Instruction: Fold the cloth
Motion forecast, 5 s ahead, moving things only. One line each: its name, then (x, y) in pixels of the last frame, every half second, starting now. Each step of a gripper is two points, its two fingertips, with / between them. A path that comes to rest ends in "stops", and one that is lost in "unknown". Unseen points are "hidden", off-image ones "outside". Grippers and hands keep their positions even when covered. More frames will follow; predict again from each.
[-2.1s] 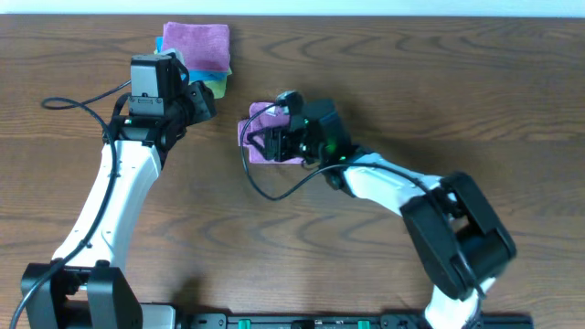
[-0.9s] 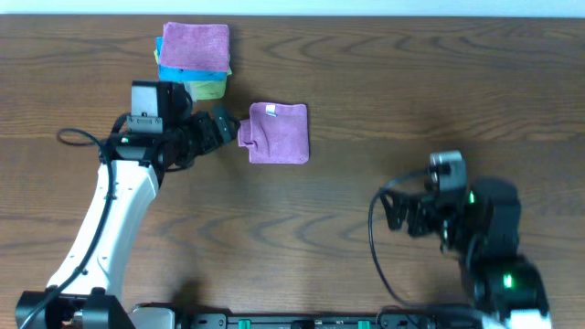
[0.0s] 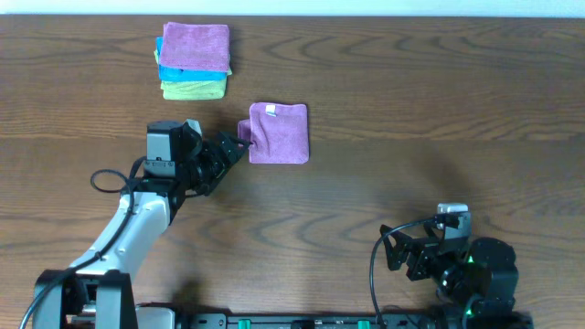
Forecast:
purple cloth with white tag: (276, 133) (276, 133) (276, 133) (276, 133) (281, 120) (287, 103) (293, 86) (244, 18) (216, 24) (204, 28) (198, 33)
robot's left gripper: (227, 167)/(247, 144) (241, 167)/(261, 143) (244, 163)/(262, 139) (248, 161)/(266, 137) (250, 153)/(270, 130) (263, 144)/(266, 140) (284, 79)/(284, 78) outside (198, 13)/(198, 12) (192, 12)/(192, 12) (185, 28)/(185, 27)

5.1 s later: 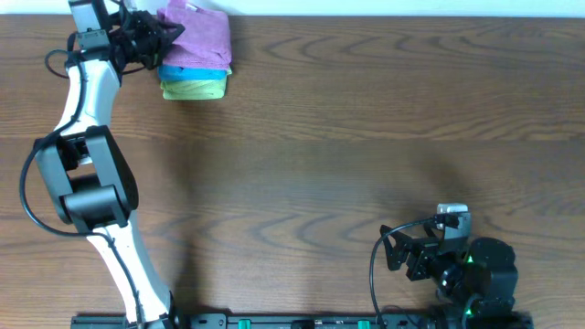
purple cloth with white tag: (197, 34) (196, 38) (194, 41) (193, 44) stops
robot's left gripper: (183, 32)/(183, 31) (179, 45)/(179, 44) (170, 51)/(178, 39) (159, 57)/(174, 34) (153, 57)/(167, 34) (132, 53)/(149, 30) (129, 60)/(160, 38) (136, 67)/(180, 56) (122, 64)/(171, 55) (105, 95)/(160, 90) (122, 146)/(174, 142)

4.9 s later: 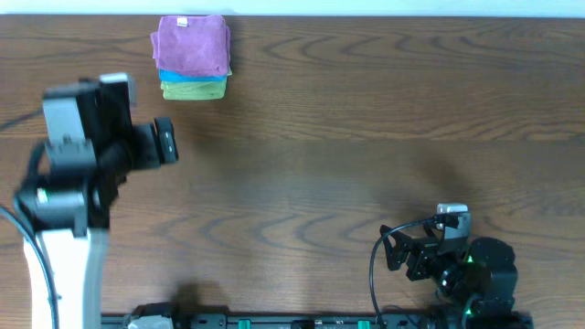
robot's left gripper: (119, 133)/(172, 130) (134, 189)/(183, 187) (151, 216)/(197, 216) (158, 233)/(202, 235) stops
robot's right gripper: (383, 227)/(422, 224) (383, 228)/(422, 224) (383, 228)/(422, 224) (383, 227)/(422, 224) (383, 228)/(422, 224) (383, 228)/(422, 224) (383, 228)/(422, 224) (383, 230)/(423, 227) (389, 224)/(430, 224) (394, 214)/(440, 208) (402, 211)/(449, 206)

